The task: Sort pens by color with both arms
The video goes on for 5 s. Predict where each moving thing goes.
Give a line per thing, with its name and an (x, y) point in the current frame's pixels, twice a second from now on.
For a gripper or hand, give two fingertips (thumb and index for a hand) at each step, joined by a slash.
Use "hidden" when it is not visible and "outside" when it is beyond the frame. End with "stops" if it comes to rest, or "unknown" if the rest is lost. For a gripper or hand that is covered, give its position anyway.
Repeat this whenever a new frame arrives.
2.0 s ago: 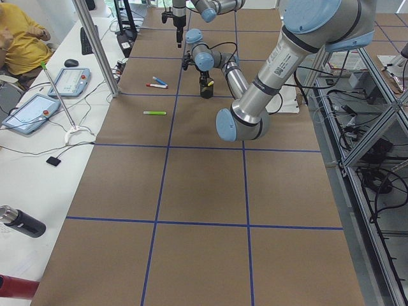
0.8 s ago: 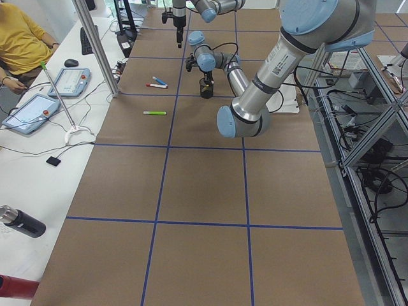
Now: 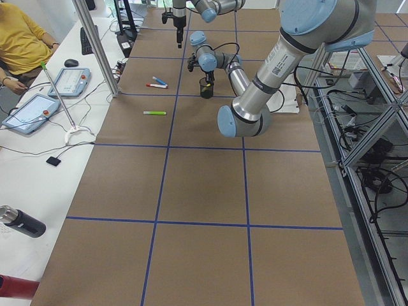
yellow highlighter pen: (207, 87) (207, 87) (206, 86) (206, 83) (201, 77) (190, 72) (169, 79) (154, 89) (141, 100) (146, 107) (150, 114)
human hand on the right: (53, 49)/(54, 53) (53, 49)/(54, 53) (53, 49)/(54, 53) (53, 49)/(54, 53) (53, 49)/(54, 53) (46, 44)/(47, 48) (14, 20)/(10, 21) (6, 12)/(1, 13) (4, 8)/(0, 9) stops
robot's left gripper: (213, 85)/(213, 81) (212, 85)/(213, 81) (212, 85)/(213, 81) (213, 82)/(213, 80) (208, 74)/(209, 72) (198, 66)/(198, 63) (180, 75)/(180, 72) (162, 86)/(162, 84) (151, 100)/(151, 97) (155, 112)/(155, 110) (160, 116)/(160, 114)

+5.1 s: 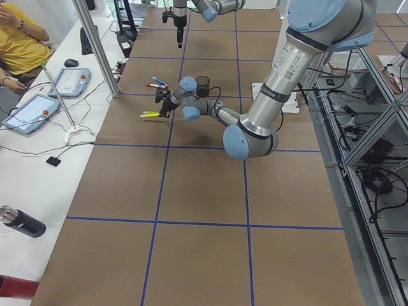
human hand on the right: (4, 9)/(0, 11) (4, 8)/(0, 10) (9, 12)/(6, 13) (27, 27)/(25, 29) (44, 41)/(44, 45) (53, 49)/(54, 53) stops
robot's left gripper: (160, 116)/(161, 113) (160, 119)/(162, 108) (159, 116)/(161, 103) (150, 112)/(157, 101) (135, 140)/(148, 127) (141, 178)/(153, 161) (157, 199)/(167, 179) (160, 199)/(168, 178) (159, 195)/(168, 175) (161, 196)/(169, 175) (163, 199)/(171, 178)
robot's right gripper: (180, 48)/(182, 41) (180, 48)/(181, 41) (179, 44)/(181, 38) (183, 31)/(183, 25) (193, 13)/(190, 7) (203, 3)/outside stops

